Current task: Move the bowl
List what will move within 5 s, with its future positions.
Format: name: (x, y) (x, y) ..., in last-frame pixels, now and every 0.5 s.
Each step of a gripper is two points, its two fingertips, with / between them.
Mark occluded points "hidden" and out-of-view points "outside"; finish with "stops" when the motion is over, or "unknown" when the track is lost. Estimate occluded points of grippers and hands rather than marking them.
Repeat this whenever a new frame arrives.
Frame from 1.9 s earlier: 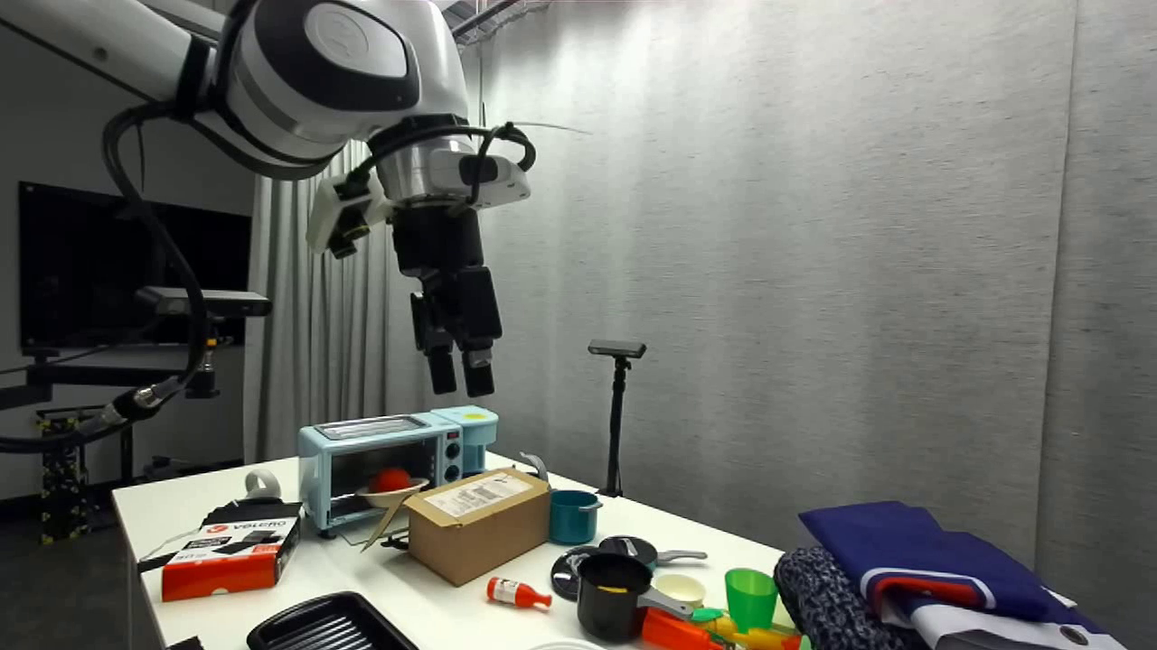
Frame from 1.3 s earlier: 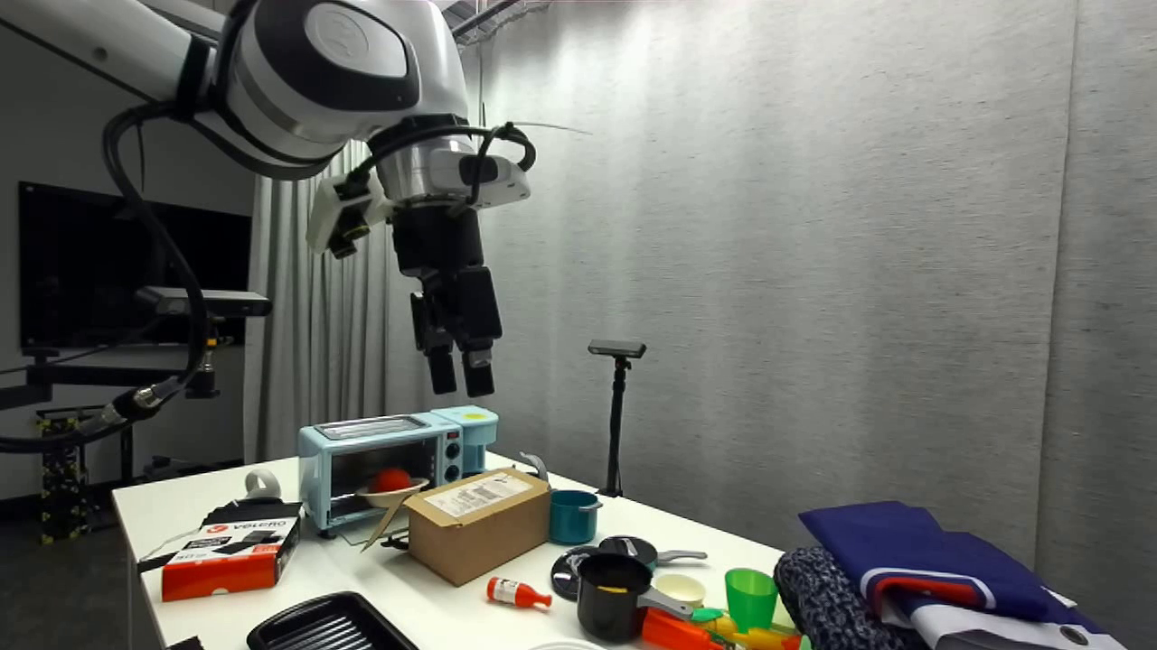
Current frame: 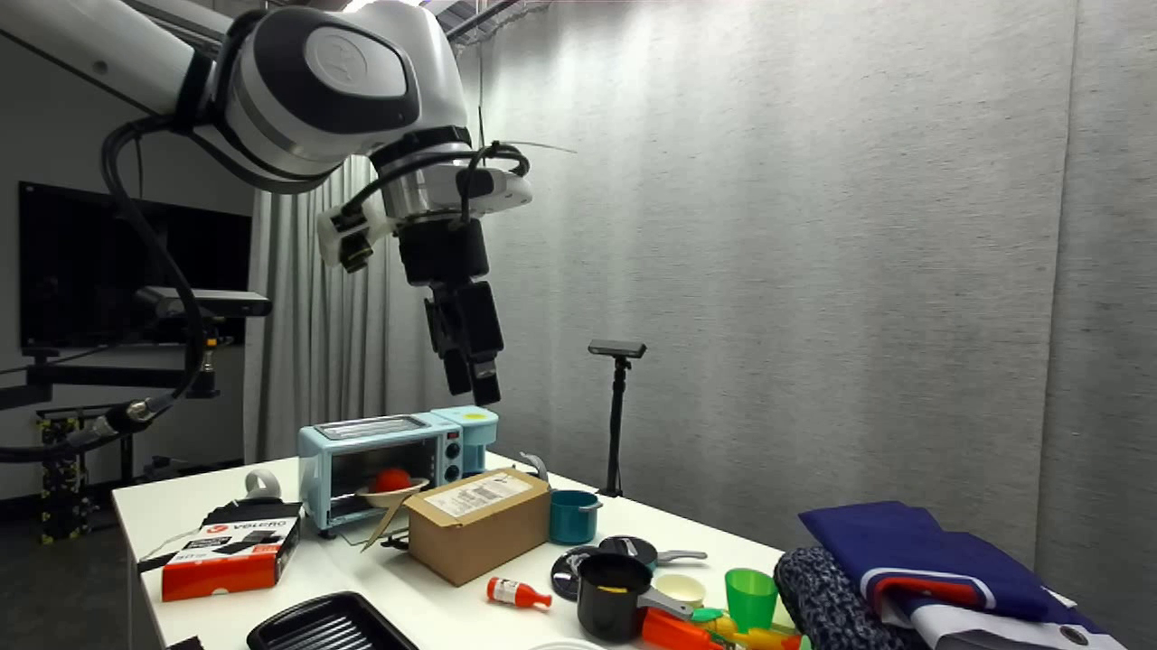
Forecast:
gripper: (491, 401)/(465, 392) (491, 401)/(465, 392) (491, 401)/(465, 392) (495, 403)/(464, 396) (494, 406)/(464, 398) (493, 406)/(464, 398) (493, 406)/(464, 398) (493, 406)/(464, 398) (523, 432)/(478, 424) (606, 475)/(557, 458) (619, 499)/(569, 478)

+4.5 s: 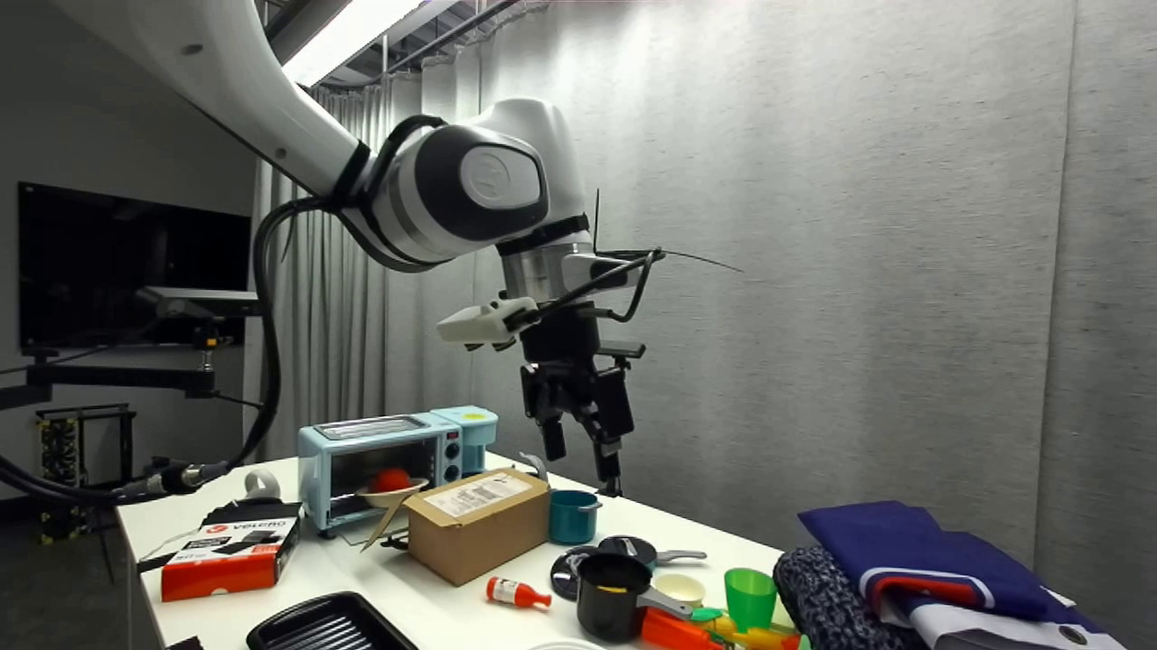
gripper: (610, 477)/(560, 459) (620, 505)/(571, 483) (635, 556)/(599, 525) (637, 557)/(601, 526) outside outside outside outside outside outside outside

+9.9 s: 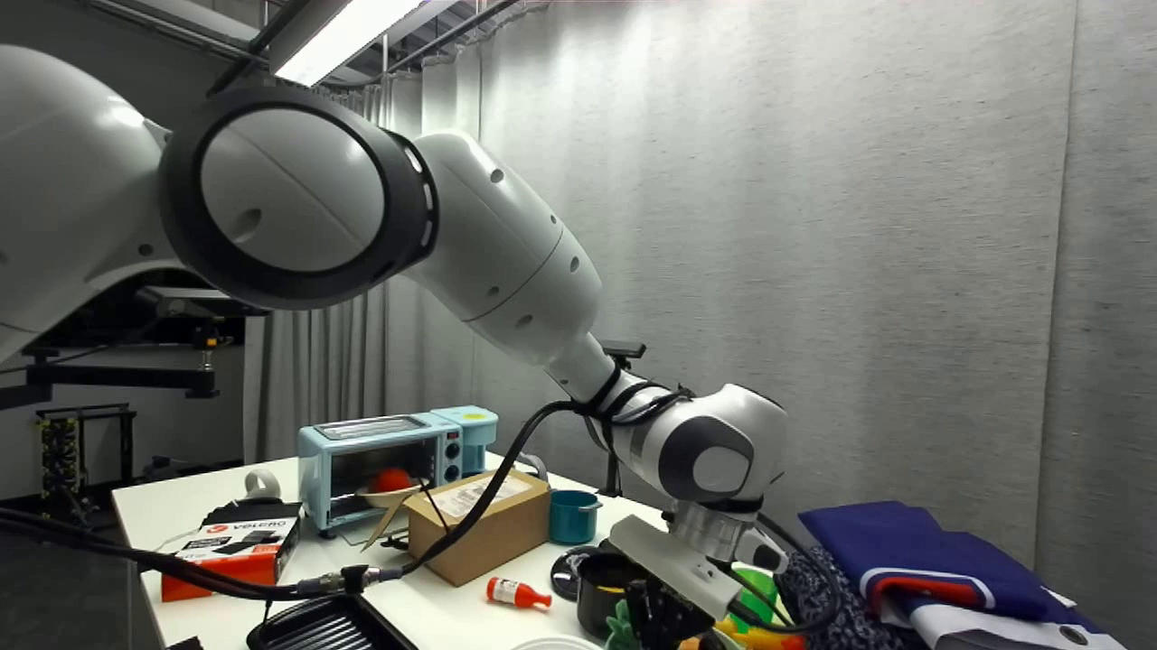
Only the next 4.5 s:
grey-green bowl: hidden (694, 641) (694, 641) (691, 641) (669, 641) (647, 642) (627, 644) (607, 646) stops
toy with green leaves: (624, 632) (640, 636) (644, 637) (644, 635) (626, 630) (603, 630) (580, 633) (557, 635) (550, 636) (544, 636)
white plate: (555, 648) (555, 648) (555, 648) (555, 648) (555, 648) (546, 648) (533, 647) (520, 646) stops
gripper: outside outside outside outside outside outside outside outside outside (638, 614)/(637, 614)

